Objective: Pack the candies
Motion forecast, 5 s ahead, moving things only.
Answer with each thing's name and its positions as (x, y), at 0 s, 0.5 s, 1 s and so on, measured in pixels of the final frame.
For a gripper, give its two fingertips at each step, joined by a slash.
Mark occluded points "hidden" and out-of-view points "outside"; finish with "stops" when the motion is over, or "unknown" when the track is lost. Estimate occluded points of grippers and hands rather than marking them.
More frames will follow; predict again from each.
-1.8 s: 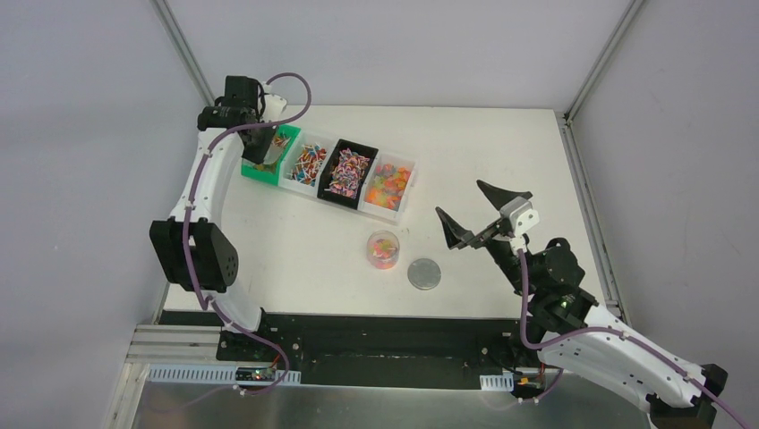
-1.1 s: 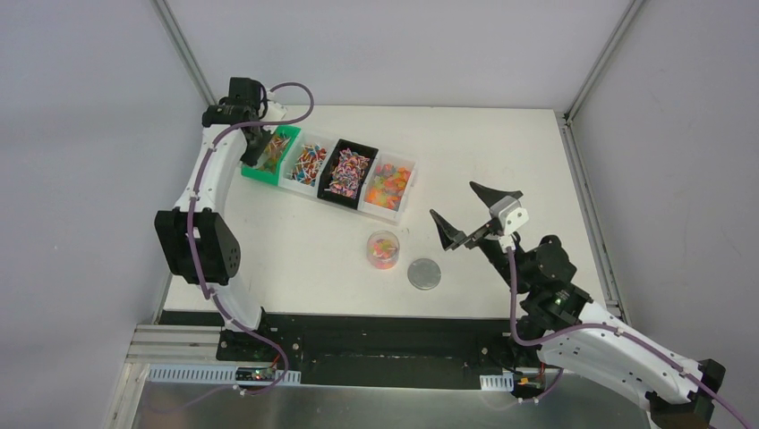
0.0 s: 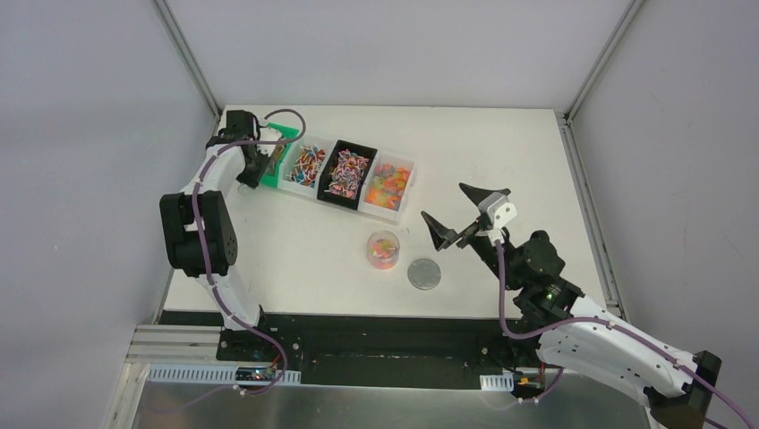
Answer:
clear plastic scoop: (261, 169) (265, 164) (268, 159) (269, 154) (268, 145) (284, 132) (323, 149) (351, 184) (364, 214) (364, 224) (363, 234)
robot's left gripper: (247, 181)/(253, 184) (248, 183)/(255, 186) (248, 178)/(254, 180) (247, 174)/(253, 176) (244, 169)/(251, 172) (257, 162)/(264, 165) (293, 173)/(298, 178) (315, 194)/(319, 201) (322, 218)/(324, 226) (317, 223)/(318, 231) (321, 225)/(322, 233)
robot's right gripper: (423, 210)/(459, 184) (423, 210)/(459, 184) (424, 210)/(459, 184) (425, 210)/(461, 184) (425, 210)/(461, 184) (433, 209)/(470, 184) (440, 206)/(479, 182) stops

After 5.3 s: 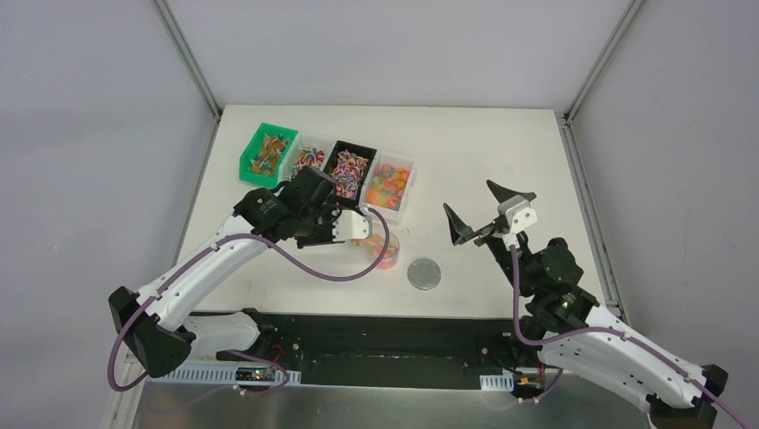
clear plastic scoop: (364, 238) (366, 238) (368, 235) (369, 214) (337, 169) (283, 130) (256, 136) (257, 155) (261, 161) (260, 166) (261, 168)
robot's left gripper: (322, 228)/(322, 236) (322, 228)/(322, 236) (322, 227)/(321, 235) (325, 218)/(326, 226) (309, 184)/(313, 191) (253, 140)/(261, 144) (225, 150)/(232, 153) (231, 169)/(237, 173) (242, 170)/(248, 174) (245, 178)/(251, 182) (246, 177)/(251, 181)
robot's right gripper: (445, 203)/(486, 180) (446, 202)/(487, 180) (446, 201)/(488, 179) (446, 201)/(488, 179) (447, 201)/(489, 179) (438, 205)/(477, 181) (431, 205)/(469, 180) (428, 204)/(466, 178) (423, 203)/(460, 177) stops

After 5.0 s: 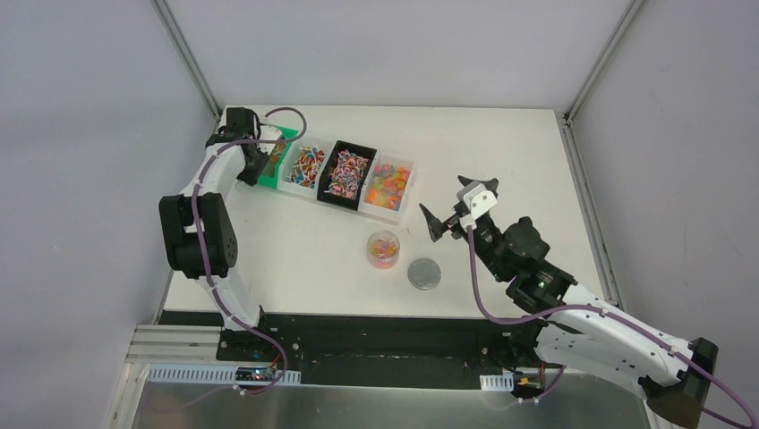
clear plastic scoop: (261, 168) (264, 163) (265, 157) (268, 133) (328, 148) (351, 188) (353, 217) (354, 228) (362, 236) (370, 238) (371, 224)
robot's left gripper: (245, 177)/(251, 181) (245, 181)/(252, 184) (241, 176)/(248, 179) (246, 163)/(253, 166) (293, 172)/(298, 177) (307, 201)/(310, 208) (300, 218)/(302, 226) (306, 224)/(306, 232) (316, 227)/(315, 235) (323, 225)/(321, 233) (325, 217)/(325, 226)
robot's right gripper: (421, 203)/(457, 177) (423, 200)/(460, 175) (428, 198)/(467, 174) (433, 197)/(473, 173) (435, 197)/(475, 173) (441, 196)/(482, 174) (444, 196)/(485, 175) (447, 196)/(489, 175) stops

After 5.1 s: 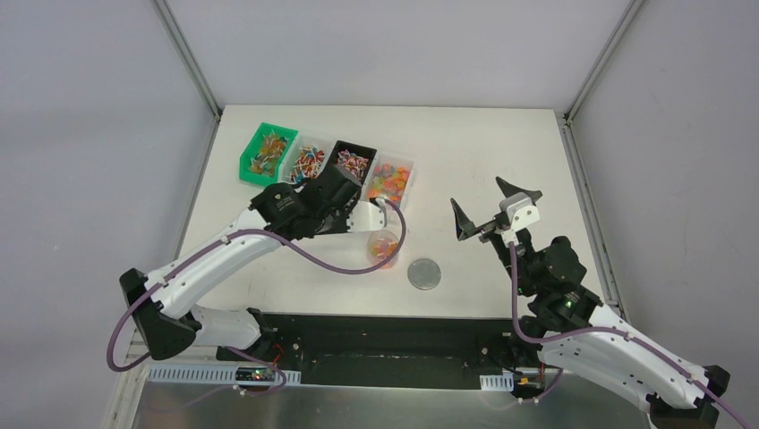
clear plastic scoop: (370, 218) (337, 159) (286, 136) (270, 146) (267, 152) (268, 157) (266, 160) (262, 168) (264, 144) (266, 110) (356, 107)
robot's left gripper: (323, 209)/(324, 217) (297, 178)/(302, 185) (255, 162)/(263, 166) (244, 172)/(251, 176) (235, 167)/(241, 171) (237, 171)/(242, 176) (242, 172)/(248, 177) (245, 186)/(251, 189) (245, 180)/(251, 183) (242, 155)/(249, 158) (334, 152)/(339, 156)
robot's right gripper: (452, 198)/(495, 177) (452, 198)/(495, 177) (448, 200)/(490, 178) (443, 203)/(484, 179) (441, 206)/(481, 181) (437, 205)/(476, 180) (435, 205)/(473, 179) (433, 205)/(472, 180) (434, 205)/(472, 181) (419, 203)/(455, 177) (367, 195)/(386, 157)

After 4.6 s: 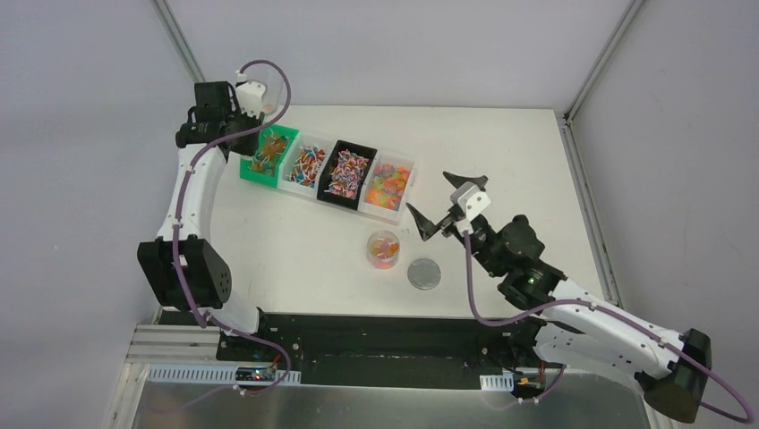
clear plastic scoop: (267, 101) (361, 113) (378, 141) (380, 184) (372, 223) (370, 237) (360, 237) (340, 229) (325, 226) (324, 227) hidden
robot's left gripper: (252, 141)/(259, 143) (348, 162)/(353, 166) (341, 173)/(346, 178) (337, 203)/(340, 210) (310, 224)/(311, 232) (301, 233)/(301, 241) (309, 228)/(309, 236) (309, 218)/(308, 226) (315, 217)/(313, 225) (312, 219)/(310, 226) (317, 206)/(318, 214)
robot's right gripper: (408, 202)/(442, 173) (359, 189)/(373, 151) (365, 192)/(375, 156) (422, 217)/(452, 174) (463, 206)/(507, 171) (470, 204)/(515, 171) (476, 203)/(523, 172) stops

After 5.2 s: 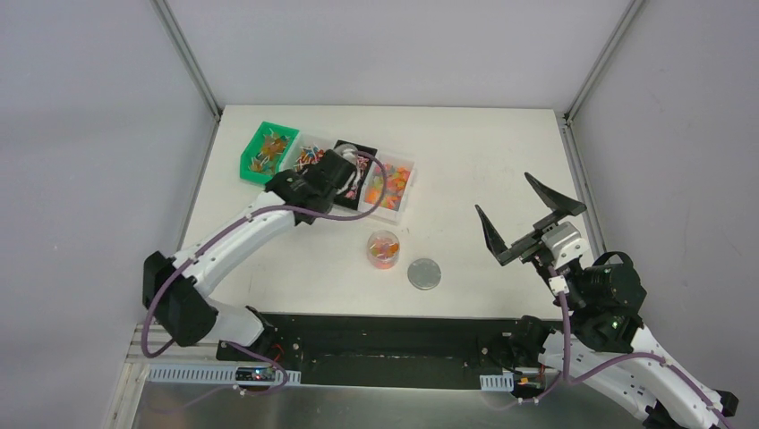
robot's left gripper: (290, 191)/(295, 197) (262, 180)/(270, 180) (246, 211)/(251, 206) (260, 240)/(264, 233) (248, 235)/(265, 208) (263, 192)/(289, 174) (306, 189)/(331, 189) (296, 186)/(324, 188) (294, 186)/(322, 187) stops
robot's right gripper: (476, 203)/(523, 173) (474, 203)/(520, 172) (470, 198)/(516, 170) (474, 192)/(521, 169) (459, 186)/(501, 174) (433, 203)/(472, 197) (417, 247)/(451, 240) (411, 268)/(443, 259) (409, 273)/(440, 263) stops

